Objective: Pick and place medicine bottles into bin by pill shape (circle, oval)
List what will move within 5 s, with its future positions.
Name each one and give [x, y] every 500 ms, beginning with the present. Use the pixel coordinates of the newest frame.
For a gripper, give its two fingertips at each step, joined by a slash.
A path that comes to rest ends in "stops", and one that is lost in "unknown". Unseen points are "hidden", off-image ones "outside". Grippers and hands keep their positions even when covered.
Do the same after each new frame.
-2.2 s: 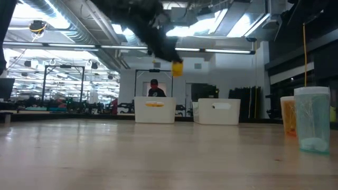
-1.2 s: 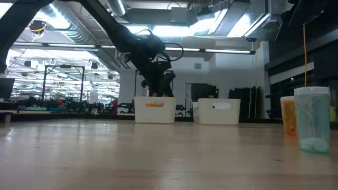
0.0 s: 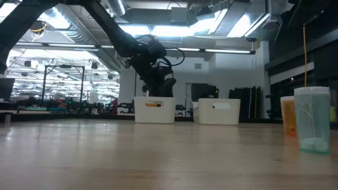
orange pill bottle with white cap: [295, 117] [295, 117] [295, 117] [295, 117] [295, 117] [295, 117] [295, 117] [294, 117] [288, 116] [276, 116] [274, 116]
robot's left gripper: [168, 102]/[174, 103] [183, 83]/[189, 80] [212, 68]/[218, 63] [215, 62]/[221, 58] stops
robot's right gripper: [293, 30]/[281, 44] [293, 30]/[281, 44] [293, 30]/[281, 44] [304, 39]/[296, 52] [322, 58]/[315, 68] [334, 106]/[321, 113] [330, 116]/[311, 122] [304, 125]/[287, 127] [296, 125]/[280, 124] [267, 115]/[259, 112] [262, 90]/[256, 91]

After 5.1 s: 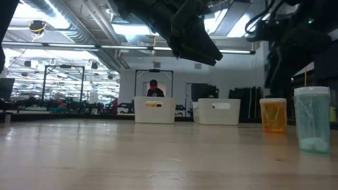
orange pill bottle with white cap: [274, 116] [274, 116] [262, 115] [244, 115] [240, 115] [240, 115] [240, 115] [240, 115] [242, 115] [245, 115] [249, 115]
robot's left gripper: [214, 64]/[220, 59] [214, 64]/[220, 59] [214, 64]/[220, 59] [214, 64]/[220, 59] [211, 63]/[219, 61] [201, 65]/[210, 61] [193, 73]/[200, 69] [211, 111]/[218, 110] [229, 106]/[238, 105] [240, 105]/[250, 104] [243, 116]/[253, 115]
robot's right gripper: [271, 91]/[267, 90] [307, 105]/[306, 101] [280, 114]/[279, 113] [252, 104]/[256, 105] [272, 103]/[278, 100] [273, 88]/[280, 85] [276, 89]/[282, 86] [294, 92]/[300, 88] stops

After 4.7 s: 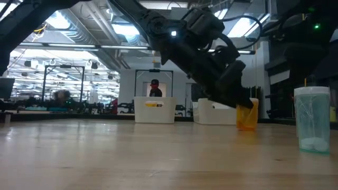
orange pill bottle with white cap: [247, 115] [250, 115] [249, 114] [208, 85] [167, 55] hidden hidden hidden hidden hidden hidden
robot's left gripper: [241, 109]/[251, 108] [248, 112]/[258, 111] [249, 110]/[258, 110] [211, 72]/[215, 71] [169, 52]/[173, 51] [167, 87]/[172, 86] [167, 103]/[172, 103] [165, 103]/[172, 103] [165, 103]/[172, 103] [170, 78]/[176, 76] [176, 58]/[181, 52]

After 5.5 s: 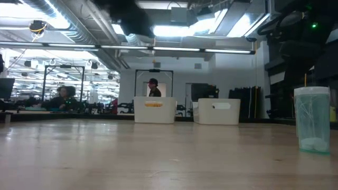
robot's left gripper: [155, 36]/[154, 26] [126, 54]/[125, 44] [104, 51]/[100, 42] [97, 57]/[93, 47] [96, 62]/[92, 52] stops
robot's right gripper: [287, 91]/[293, 88] [286, 91]/[292, 88] [286, 91]/[292, 88] [286, 91]/[292, 88] [285, 89]/[291, 86] [328, 52]/[318, 65] outside outside outside outside outside

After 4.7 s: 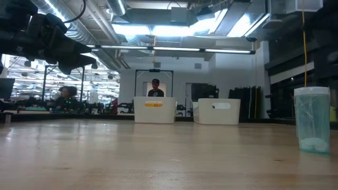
pink pill bottle: hidden hidden hidden [316, 91] [266, 70] [223, 70] hidden hidden hidden hidden hidden
robot's right gripper: outside outside outside outside [256, 60]/[256, 58] [223, 70]/[224, 69] [213, 92]/[215, 92] [206, 103]/[208, 103] [206, 107]/[208, 106] [204, 106]/[208, 105] [196, 80]/[202, 81]

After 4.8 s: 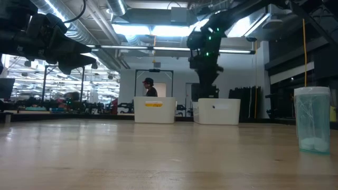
robot's right gripper: [203, 91]/[208, 90] [160, 63]/[167, 66] [162, 54]/[167, 57] [237, 45]/[232, 49] outside outside outside outside outside outside outside

